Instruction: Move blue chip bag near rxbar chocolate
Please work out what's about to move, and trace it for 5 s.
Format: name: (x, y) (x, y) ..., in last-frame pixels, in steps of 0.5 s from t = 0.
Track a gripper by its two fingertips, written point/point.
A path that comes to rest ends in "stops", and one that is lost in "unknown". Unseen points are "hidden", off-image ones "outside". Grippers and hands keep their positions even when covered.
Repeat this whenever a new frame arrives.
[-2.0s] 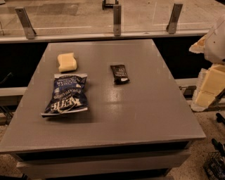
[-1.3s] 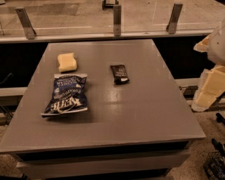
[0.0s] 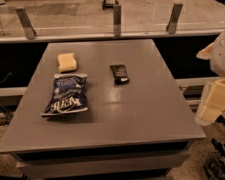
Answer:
robot gripper: (197, 56)/(201, 123) (186, 55)/(193, 125) (174, 53)/(186, 127) (162, 54)/(178, 125) (142, 60)/(163, 121) (119, 68)/(145, 122) (97, 78)/(126, 129) (89, 82)/(121, 136) (89, 83)/(119, 143) (90, 83)/(118, 148) (87, 83)/(113, 149)

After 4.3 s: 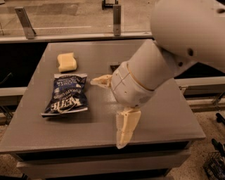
robot gripper: (91, 83)/(120, 147) (88, 83)/(115, 149) (86, 83)/(110, 150) (79, 83)/(102, 152) (65, 85)/(91, 153) (57, 88)/(79, 148) (52, 102)/(67, 142) (49, 120)/(53, 135) (45, 126)/(46, 132) (44, 122)/(46, 129) (44, 108)/(53, 134)

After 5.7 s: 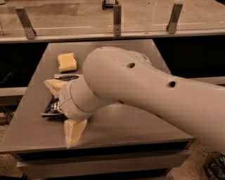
blue chip bag: (67, 95) (67, 95) (67, 93) (67, 91) (67, 88) (68, 90) (70, 88) (74, 84) (78, 81) (84, 78) (93, 73)
robot gripper: (45, 82)/(68, 147) (45, 78)/(69, 140) (48, 82)/(66, 129) (52, 88)/(62, 115) (56, 95)/(58, 101) (58, 99)/(60, 105) (63, 95)/(65, 101) (73, 91)/(75, 96) (85, 89)/(87, 93) (96, 85)/(99, 89) (107, 78)/(110, 82)

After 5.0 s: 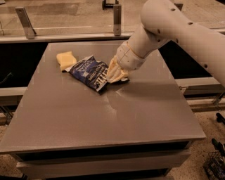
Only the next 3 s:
blue chip bag: (93, 73) (101, 68) (110, 63) (116, 60) (117, 62) (117, 64) (118, 65)
robot gripper: (107, 78)/(110, 82) (114, 71)/(117, 74) (122, 63)/(124, 67) (125, 56)/(131, 63) (120, 49)/(134, 68) (115, 42)/(137, 72) (115, 30)/(145, 74)

